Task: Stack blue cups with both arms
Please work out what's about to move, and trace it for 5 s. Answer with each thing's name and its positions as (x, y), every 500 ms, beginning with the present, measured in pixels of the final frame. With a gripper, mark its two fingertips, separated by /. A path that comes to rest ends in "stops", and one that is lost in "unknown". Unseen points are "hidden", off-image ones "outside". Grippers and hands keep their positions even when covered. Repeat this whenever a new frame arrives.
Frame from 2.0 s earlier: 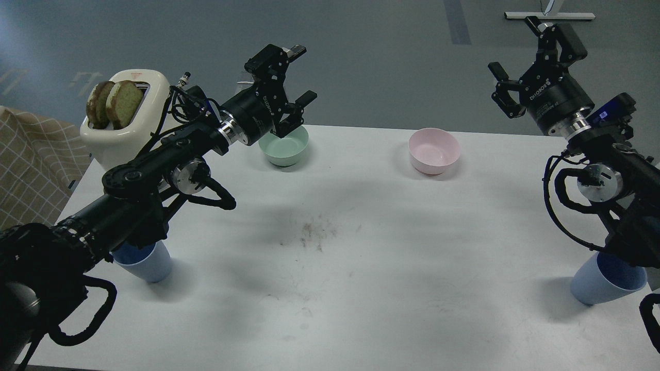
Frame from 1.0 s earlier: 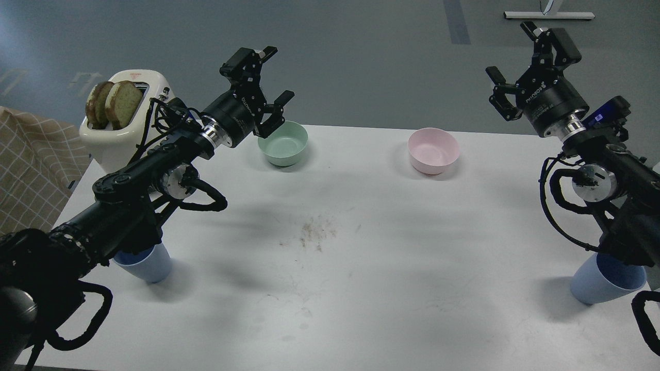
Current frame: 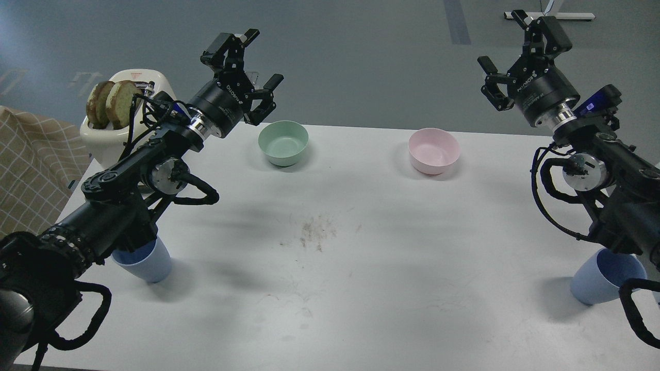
robot's left gripper: (259, 32)/(282, 73) (256, 26)/(278, 68) (271, 15)/(292, 59) (276, 17)/(297, 61) (261, 4)/(284, 49) outside/(279, 23) (201, 1)/(184, 21) (168, 172)/(138, 160) (158, 226)/(128, 211) (155, 242)/(129, 231) (141, 243)/(141, 243)
robot's right gripper: (519, 11)/(484, 54) outside/(484, 38) outside/(437, 7) outside/(436, 16) outside/(429, 11) outside outside/(449, 21) (505, 13)/(482, 58) (508, 19)/(485, 63) (505, 14)/(481, 59) (508, 13)/(484, 58)

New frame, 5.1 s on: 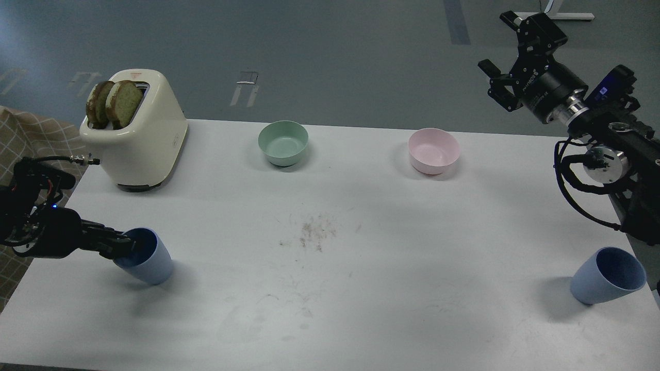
blue cup: (143, 256) (179, 233) (318, 189) (371, 213) (373, 231) (366, 244) (363, 252) stops
robot's left gripper: (140, 244)/(140, 244) (158, 228)/(158, 228) (303, 173)/(303, 173) (372, 200)/(372, 200) (377, 218)/(377, 218) (369, 230)/(369, 230) (366, 249)/(363, 225) (369, 242)/(360, 205) (337, 44)/(309, 53) outside/(259, 2) outside/(308, 35)
robot's right gripper: (508, 13)/(484, 59) outside/(492, 36) outside outside outside outside outside outside outside (643, 32)/(651, 66) outside

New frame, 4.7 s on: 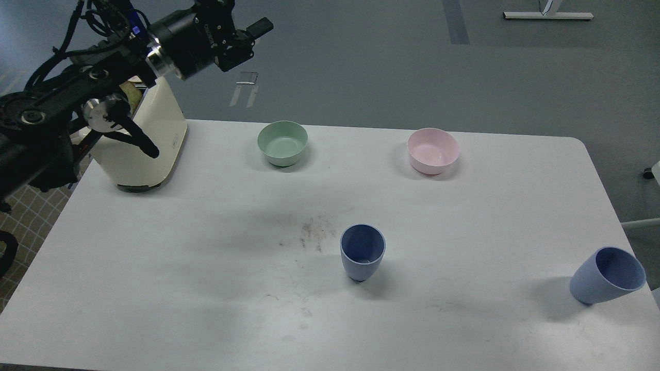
blue cup: (607, 275) (607, 275) (607, 275) (607, 275) (607, 275) (583, 233) (537, 207) (456, 210) (378, 213) (376, 221) (374, 225)
robot's left gripper: outside/(272, 20) outside/(313, 45) (313, 12)/(319, 58) (312, 16)/(317, 62) (310, 18)/(316, 64) (314, 20)/(320, 66) (314, 22)/(319, 67) (296, 20)/(302, 64) (297, 17)/(303, 61) stops
robot's right gripper: outside outside outside (632, 262)/outside (625, 273)/(625, 273) (601, 259)/(601, 259) (558, 159)/(558, 159) (438, 142)/(438, 142) (385, 191)/(385, 191) (380, 199)/(380, 199) (379, 207)/(380, 205)

